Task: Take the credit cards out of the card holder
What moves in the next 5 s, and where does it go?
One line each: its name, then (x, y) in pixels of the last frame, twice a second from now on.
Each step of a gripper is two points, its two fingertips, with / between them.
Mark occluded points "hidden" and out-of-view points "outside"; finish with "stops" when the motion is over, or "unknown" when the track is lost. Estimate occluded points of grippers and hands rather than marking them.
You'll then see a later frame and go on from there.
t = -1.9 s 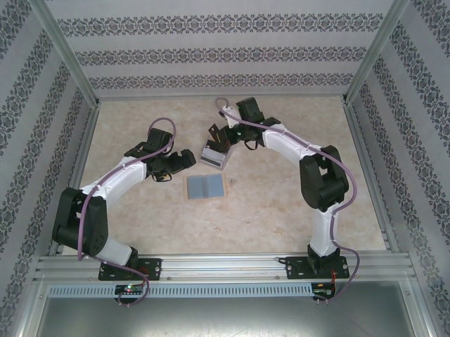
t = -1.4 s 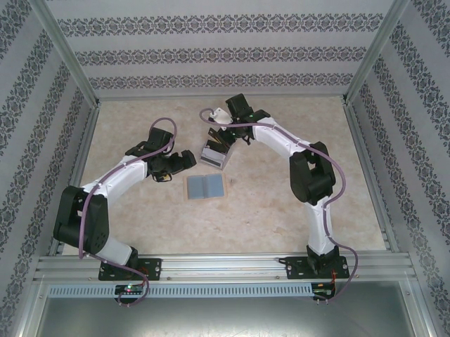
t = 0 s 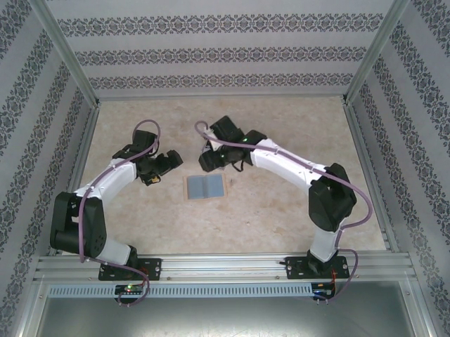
left gripper: (175, 152)/(181, 163) (176, 156)/(182, 166) (177, 164)/(181, 173) (187, 181)/(185, 185) (191, 184)/(188, 187) (193, 184)/(190, 186) (196, 182)/(192, 186) (197, 180)/(193, 183) (196, 180)/(193, 183) (205, 178)/(200, 181) (202, 178)/(195, 183)
right gripper: (201, 163)/(207, 171) (199, 181)/(204, 190) (199, 185)/(204, 194) (199, 185)/(205, 194) (199, 184)/(205, 194) (201, 183)/(205, 192) (202, 182)/(205, 191) (203, 180)/(207, 188) (206, 180)/(209, 188) (212, 172)/(213, 182) (208, 173)/(210, 184)

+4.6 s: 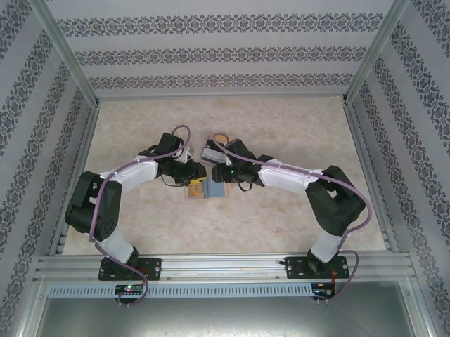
left gripper: (207, 178)/(202, 181) (200, 178)/(194, 184) (194, 179)/(185, 187) (192, 179)/(184, 187) (194, 180)/(188, 186) (196, 180)/(192, 185) (208, 176)/(203, 182) (212, 175)/(208, 180) (209, 178)/(204, 182) stops
right gripper: (213, 170)/(214, 181) (207, 174)/(209, 184) (201, 178)/(204, 188) (199, 181)/(203, 190) (200, 183)/(205, 193) (200, 186)/(206, 195) (213, 173)/(216, 183) (218, 171)/(220, 180) (216, 177)/(218, 187) (214, 180)/(216, 190) (213, 181)/(215, 191)

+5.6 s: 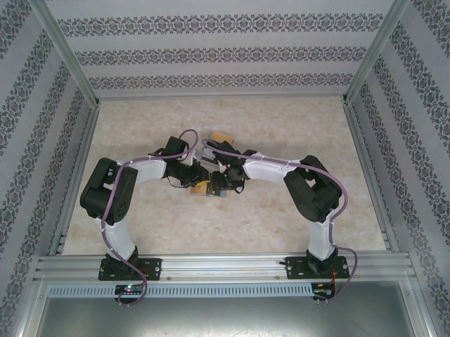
black VIP credit card: (213, 185) (207, 183) (200, 174) (198, 161) (202, 148) (204, 140) (210, 140) (219, 137) (219, 135) (217, 140) (217, 144)
left gripper: (210, 181)/(207, 183) (204, 178)/(203, 180) (196, 169)/(196, 172) (195, 157)/(195, 160) (196, 146)/(196, 149) (198, 139)/(198, 142) (193, 138)/(195, 144) (179, 138)/(184, 150) (170, 143)/(175, 155) (172, 145)/(176, 157) (173, 146)/(177, 159)
right gripper: (212, 182)/(214, 190) (213, 180)/(214, 190) (212, 170)/(213, 181) (211, 157)/(211, 165) (210, 145)/(211, 150) (210, 138)/(210, 141) (213, 140)/(214, 143) (221, 138)/(222, 139) (220, 137)/(222, 136) (217, 142)/(220, 140) (214, 144)/(222, 148)

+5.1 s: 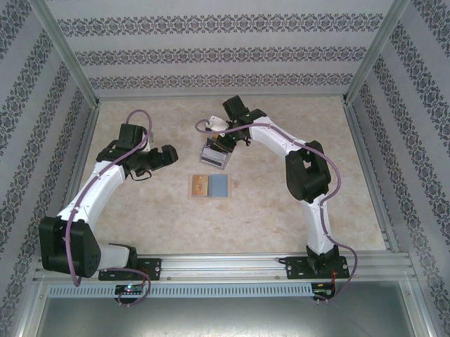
card holder with blue sleeves: (210, 185) (210, 185) (210, 185) (213, 187) (217, 190) stops
orange credit card: (200, 185) (200, 185) (200, 185) (203, 187) (207, 190) stops
left gripper: (173, 146)/(177, 159) (173, 150)/(177, 162) (173, 154)/(178, 166) (176, 153)/(181, 164) (179, 150)/(184, 161) (186, 157)/(189, 165) (201, 176)/(197, 181) (207, 186)/(200, 189) stops
right gripper: (214, 144)/(223, 150) (211, 155)/(217, 163) (207, 166)/(211, 176) (207, 172)/(210, 183) (207, 178)/(209, 188) (208, 181)/(210, 190) (212, 182)/(213, 188) stops

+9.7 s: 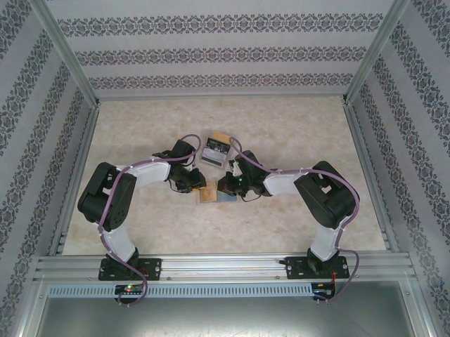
card holder with blue sleeves: (218, 192) (217, 192) (218, 192) (218, 192) (218, 191) (218, 191) (217, 191) (217, 191) (219, 190) (222, 189) (226, 187)
orange credit card: (208, 191) (208, 191) (209, 192) (210, 192) (211, 190) (212, 190) (212, 190) (212, 190) (213, 189) (218, 187) (229, 184)
left gripper: (206, 187)/(201, 189) (205, 183)/(198, 187) (202, 193)/(197, 195) (202, 193)/(197, 195) (202, 192)/(197, 195) (203, 192)/(198, 194) (205, 191)/(199, 193) (205, 192)/(200, 194) (206, 191)/(200, 193) (209, 187)/(201, 192) (213, 179)/(202, 186)
right gripper: (217, 187)/(218, 190) (219, 185)/(220, 191) (214, 185)/(214, 191) (214, 188)/(214, 192) (216, 188)/(217, 192) (218, 187)/(218, 191) (217, 187)/(217, 191) (215, 187)/(216, 191) (218, 186)/(219, 190) (224, 185)/(225, 188) (234, 182)/(235, 185)

